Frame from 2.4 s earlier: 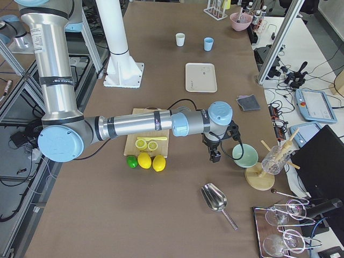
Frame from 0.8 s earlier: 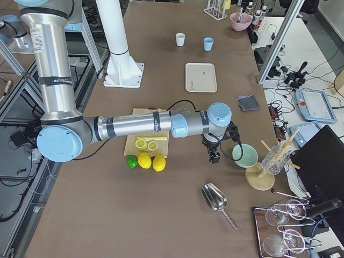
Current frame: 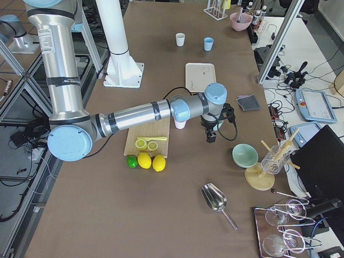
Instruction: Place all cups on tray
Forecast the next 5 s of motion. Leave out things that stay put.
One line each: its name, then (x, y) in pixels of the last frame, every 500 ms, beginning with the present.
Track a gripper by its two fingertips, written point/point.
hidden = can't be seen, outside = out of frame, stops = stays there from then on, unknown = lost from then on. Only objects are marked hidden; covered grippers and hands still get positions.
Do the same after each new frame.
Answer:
pink cup: (180, 121) (180, 121) (180, 121) (180, 120) (180, 118) (180, 116) (194, 95) (197, 88) (199, 82) stops
right gripper: (209, 142)/(212, 141) (201, 137)/(204, 136) (193, 131)/(196, 130) (189, 127)/(192, 126) (185, 123)/(189, 122) (183, 119)/(186, 118) (196, 98)/(199, 97) (198, 90)/(201, 89) (199, 82)/(203, 81) (203, 83)/(206, 82) (206, 84)/(209, 83)
left gripper: outside outside outside outside outside outside (193, 15)/(193, 13) (190, 22)/(190, 21) (187, 30)/(187, 28) (184, 33)/(185, 31) (182, 36)/(183, 34)

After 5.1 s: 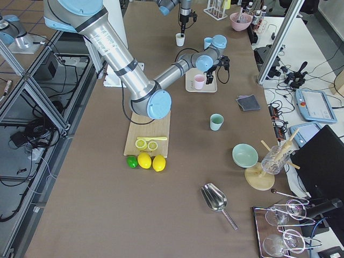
green cup: (217, 122) (217, 122) (217, 122) (216, 122) (216, 122) (216, 122) (217, 119) (215, 105) (212, 89) (209, 76) (208, 79)
cream cup: (180, 39) (188, 45) (196, 51) (197, 55) (197, 60) (198, 64) stops
right gripper: (207, 84)/(210, 83) (218, 104)/(222, 102) (229, 122)/(232, 121) (225, 125)/(228, 124) (221, 129)/(224, 127) (217, 132)/(220, 129) (219, 124)/(222, 122) (216, 110)/(219, 108) (212, 95)/(215, 93) (209, 83)/(212, 81) (207, 84)/(210, 82)
left gripper: (182, 37)/(183, 35) (189, 42)/(190, 40) (196, 48)/(197, 45) (198, 52)/(199, 50) (199, 56)/(200, 54) (200, 60)/(201, 58) (206, 39)/(207, 37) (207, 39)/(208, 37) (209, 40)/(210, 38) stops

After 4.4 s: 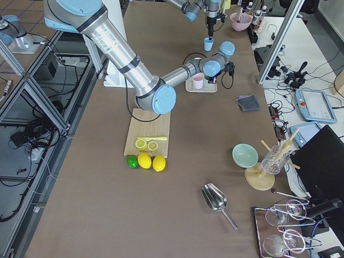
blue cup: (209, 44) (209, 45) (210, 48) (210, 56) (209, 62) stops
right gripper: (209, 83)/(212, 81) (207, 83)/(210, 82) (209, 85)/(212, 84) (215, 89)/(219, 88) (221, 96)/(225, 95) (227, 108)/(230, 106) (232, 119)/(235, 118) (234, 132)/(238, 130) (231, 147)/(235, 146) (228, 157)/(232, 156) (225, 159)/(229, 158)
left gripper: (210, 41)/(211, 39) (210, 42)/(211, 40) (210, 45)/(211, 43) (209, 54)/(210, 51) (209, 53)/(210, 51) (207, 39)/(208, 37) (206, 25)/(206, 24) (205, 17)/(205, 15) outside outside outside

